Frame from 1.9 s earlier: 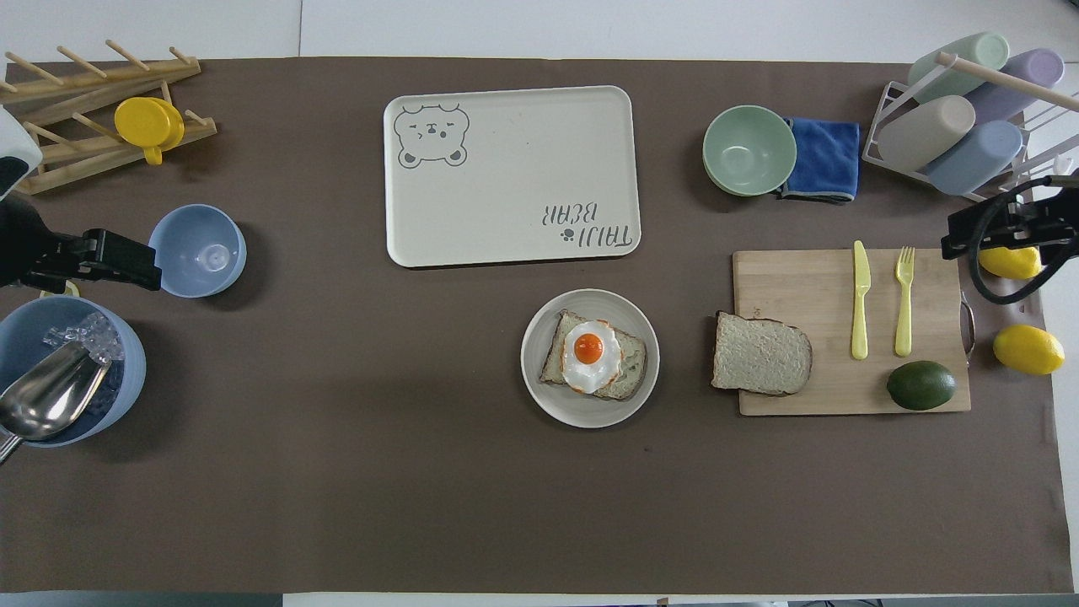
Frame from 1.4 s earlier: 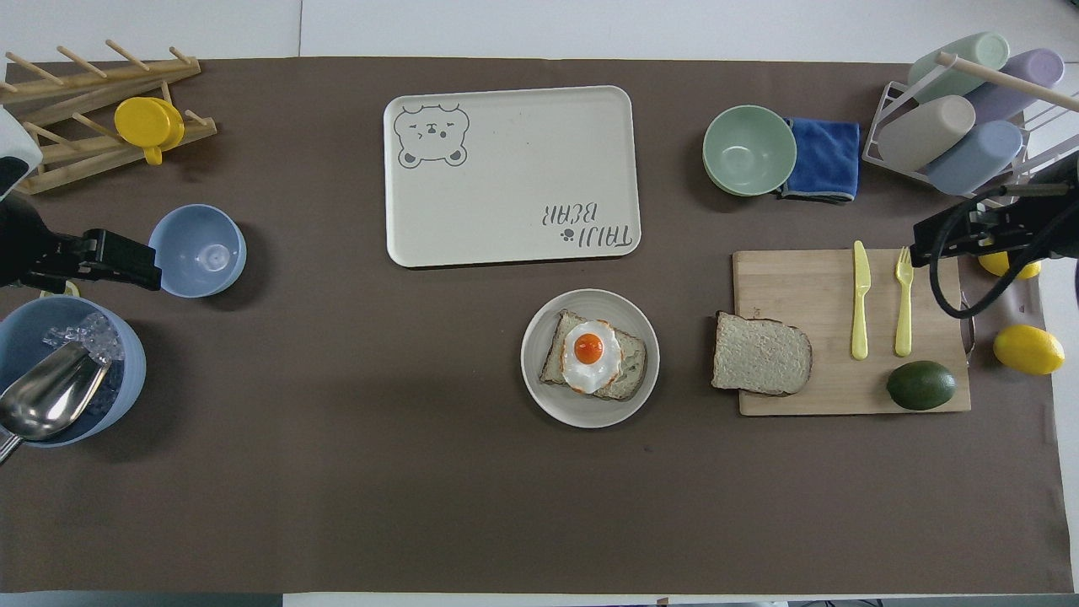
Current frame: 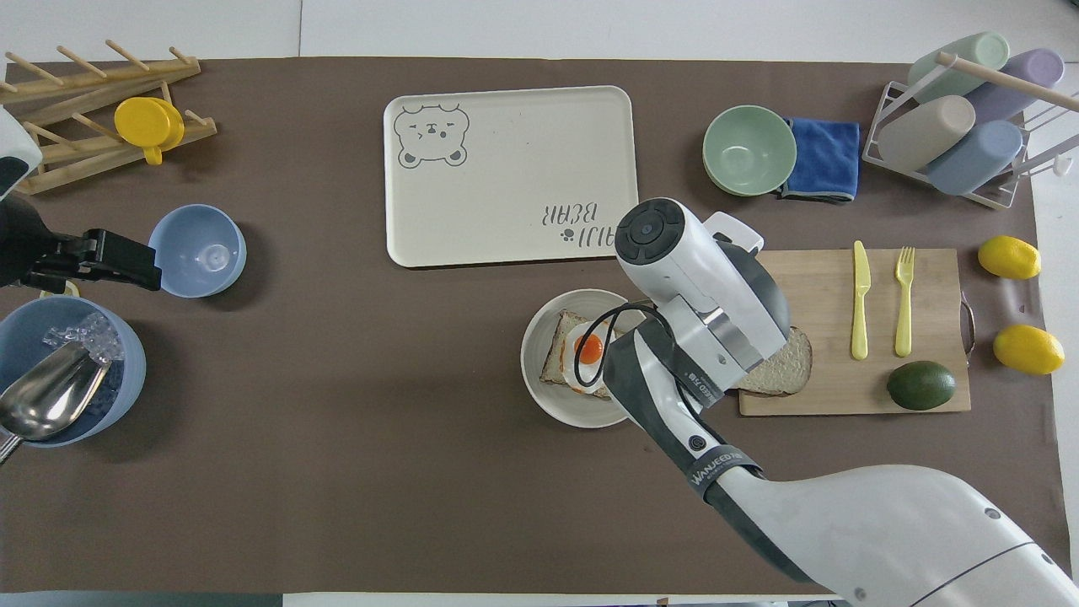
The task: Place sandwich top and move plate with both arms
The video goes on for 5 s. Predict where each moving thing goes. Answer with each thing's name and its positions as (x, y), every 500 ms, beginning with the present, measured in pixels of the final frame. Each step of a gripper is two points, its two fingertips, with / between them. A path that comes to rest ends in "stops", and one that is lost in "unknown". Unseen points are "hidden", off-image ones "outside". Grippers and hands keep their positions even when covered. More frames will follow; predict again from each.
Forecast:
plain bread slice: (760, 354) (760, 354) (760, 354) (759, 354) (733, 354) hidden hidden hidden hidden (607, 351) (607, 351)
robot's left gripper: (150, 277)/(59, 281) (149, 277)/(58, 281) (148, 277)/(57, 281) (148, 277)/(57, 281) (148, 277)/(57, 281) (148, 277)/(57, 281) (148, 277)/(57, 281) (147, 277)/(56, 282) (146, 278)/(55, 282) (184, 284)/(100, 289) (345, 313)/(279, 314)
robot's right gripper: (753, 318)/(693, 325) (761, 331)/(705, 336) (760, 340)/(705, 343) (750, 349)/(720, 351) (712, 349)/(703, 349) (620, 350)/(612, 351) (588, 345)/(581, 345) (593, 347)/(578, 346) (606, 351)/(543, 347) (697, 301)/(625, 285) (907, 292)/(825, 276)

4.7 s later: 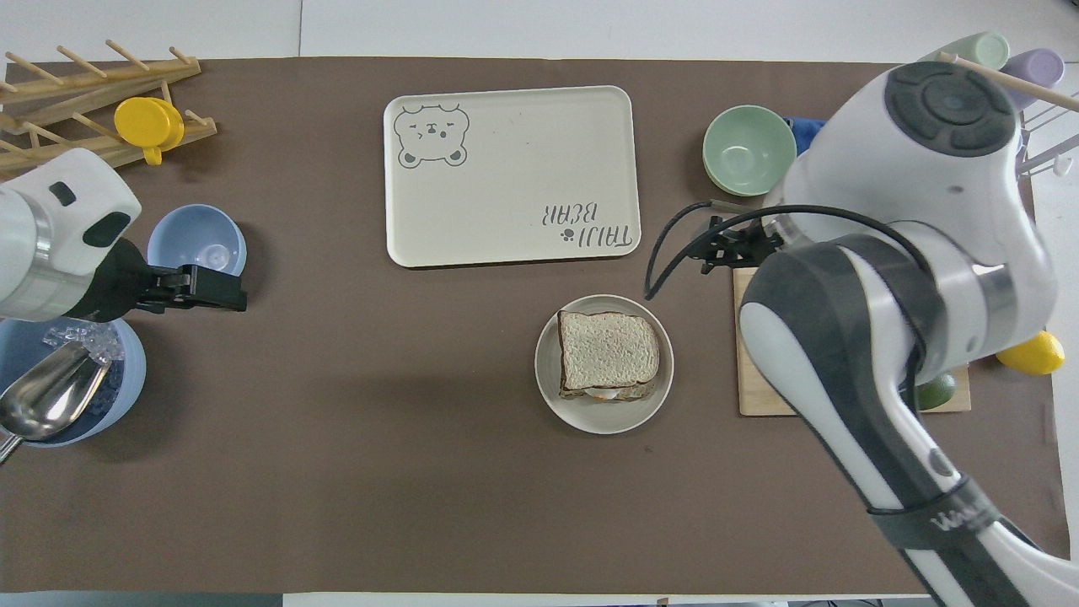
plain bread slice: (607, 351) (607, 351) (607, 351) (607, 351) (607, 351) (604, 348) (599, 344) (585, 324) (550, 256) (498, 171) (489, 135)
round white plate: (604, 364) (604, 364) (604, 364) (604, 364) (604, 364) (601, 363) (597, 359) (584, 341) (553, 278) (503, 195) (492, 158)
bread slice with fried egg: (607, 363) (607, 363) (607, 363) (607, 363) (607, 363) (605, 360) (600, 357) (588, 339) (556, 275) (506, 191) (496, 156)
robot's left gripper: (239, 298)/(163, 302) (420, 317)/(356, 319) (521, 338)/(463, 340) (555, 344)/(500, 349) (548, 353)/(519, 357) (542, 357)/(527, 360) (537, 363)/(535, 364) (521, 353)/(519, 354) (486, 293)/(483, 294) (429, 209)/(426, 210) (430, 176)/(428, 177)
robot's right gripper: (783, 285)/(708, 265) (954, 304)/(869, 291) (980, 308)/(895, 298) (1001, 288)/(911, 281) (1003, 285)/(913, 277) (1062, 276)/(973, 268) (1068, 278)/(979, 271) (1058, 275)/(968, 271) stops

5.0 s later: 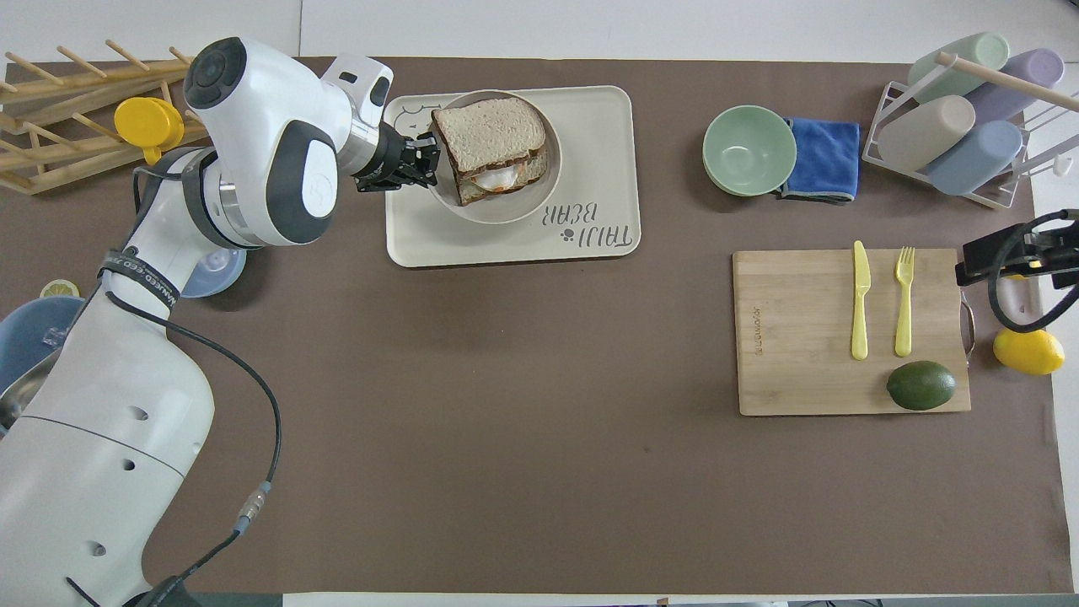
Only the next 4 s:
robot's left gripper: (430, 176)/(428, 177) (434, 186)/(432, 187) (442, 187)/(420, 195) (394, 162)/(340, 181) (279, 163)/(209, 183) (189, 178)/(108, 202) (152, 263)/(61, 276) (176, 283)/(89, 292) (161, 280)/(71, 286)

